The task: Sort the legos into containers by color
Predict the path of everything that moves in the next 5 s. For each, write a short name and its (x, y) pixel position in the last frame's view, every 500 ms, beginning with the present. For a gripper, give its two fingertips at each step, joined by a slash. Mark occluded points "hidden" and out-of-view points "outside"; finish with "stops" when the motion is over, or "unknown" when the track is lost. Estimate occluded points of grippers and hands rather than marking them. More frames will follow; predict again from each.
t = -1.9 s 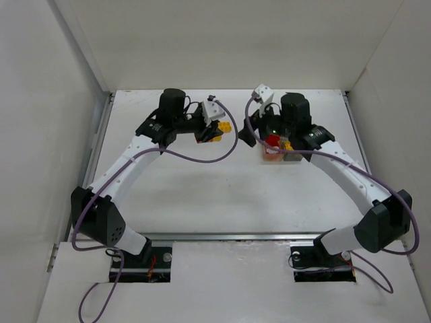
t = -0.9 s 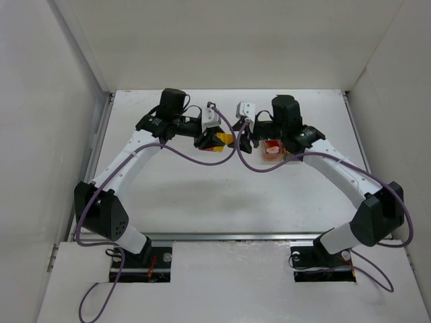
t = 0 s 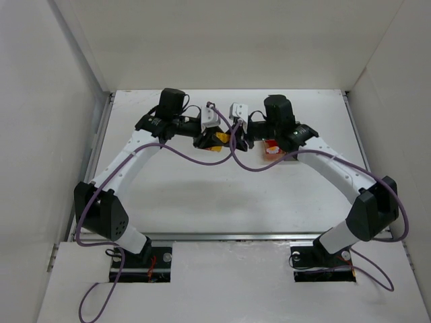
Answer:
yellow rectangular lego brick: (225, 138) (224, 137) (223, 121) (222, 120) (222, 121) (223, 121) (241, 105) (280, 113) (290, 135) (291, 145) hidden
yellow rounded lego brick: (214, 145) (217, 138) (216, 124) (215, 121) (216, 121) (216, 121) (217, 125) (218, 128) (218, 128) (221, 131) (224, 138)
red lego brick: (206, 146) (208, 141) (210, 127) (209, 124) hidden hidden hidden hidden hidden hidden hidden
robot's left gripper: (225, 135)/(225, 143) (224, 125)/(225, 151) (209, 115)/(219, 139) (206, 110)/(216, 128) (210, 114)/(217, 127) (213, 118)/(216, 125) (213, 122)/(217, 129) (212, 127)/(215, 133) (212, 127)/(216, 133) (213, 127)/(217, 134) (225, 135)/(225, 143)
robot's right gripper: (223, 144)/(224, 135) (222, 143)/(224, 135) (222, 127)/(228, 123) (221, 122)/(227, 120) (220, 124)/(226, 121) (219, 122)/(224, 120) (236, 110)/(242, 109) (279, 114)/(287, 115) (289, 141)/(297, 141) (282, 132)/(298, 131) (236, 146)/(241, 131)

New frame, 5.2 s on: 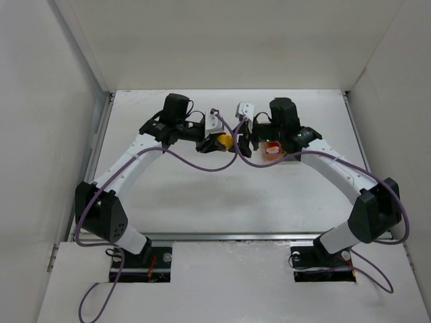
yellow rounded lego brick: (226, 141) (224, 141) (223, 139) (225, 128) (225, 107) (225, 106) (224, 107) (224, 108) (224, 109) (233, 112) (265, 107)
red lego brick: hidden hidden (220, 145) (220, 137) hidden hidden hidden hidden hidden hidden (221, 127)
robot's left gripper: (226, 139)/(226, 147) (226, 140)/(226, 147) (224, 134)/(224, 152) (217, 121)/(223, 146) (206, 100)/(220, 124) (214, 107)/(223, 121) (214, 106)/(223, 121) (215, 106)/(223, 120) (217, 110)/(221, 116) (219, 117)/(224, 123) (215, 125)/(219, 131)
robot's right gripper: (228, 149)/(231, 133) (225, 147)/(227, 134) (223, 144)/(224, 136) (223, 125)/(227, 120) (225, 107)/(231, 105) (222, 107)/(228, 106) (220, 108)/(226, 107) (219, 109)/(225, 108) (219, 108)/(224, 107) (228, 111)/(234, 110) (267, 105)/(274, 105)

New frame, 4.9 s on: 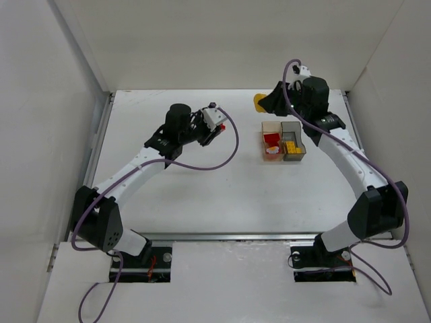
yellow rounded lego brick: (260, 102) (290, 132) (290, 137) (290, 134) hidden hidden hidden hidden hidden hidden (290, 134)
red lego brick: (221, 127) (220, 129) (220, 130) (226, 135) (231, 139) (229, 138) (229, 139) (238, 134) (268, 126) (269, 135) (269, 135)
robot's left gripper: (215, 124)/(219, 131) (215, 126)/(219, 132) (214, 128)/(218, 134) (229, 133)/(231, 140) (234, 137)/(234, 145) (233, 137)/(233, 145) (233, 138)/(233, 146) (229, 125)/(233, 152) (208, 118)/(223, 139) (207, 119)/(222, 139) (196, 114)/(216, 131)
robot's right gripper: (260, 101)/(267, 102) (289, 129)/(297, 129) (285, 129)/(301, 129) (247, 134)/(255, 119) (231, 149)/(233, 133) (231, 147)/(232, 137) (233, 147)/(234, 138) (238, 140)/(242, 132) (270, 130)/(278, 129) (268, 139)/(282, 140) (290, 110)/(312, 116)

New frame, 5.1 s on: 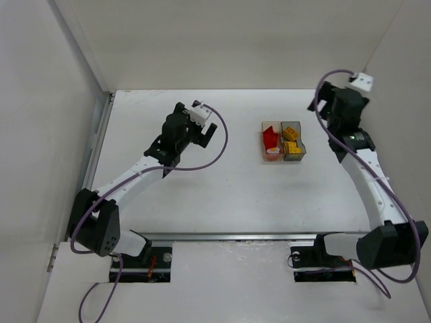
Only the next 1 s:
robot's left gripper: (187, 115)/(209, 129) (157, 134)/(181, 140) (158, 135)/(183, 141)
robot's right gripper: (317, 98)/(341, 108) (399, 115)/(420, 138) (400, 119)/(420, 144)

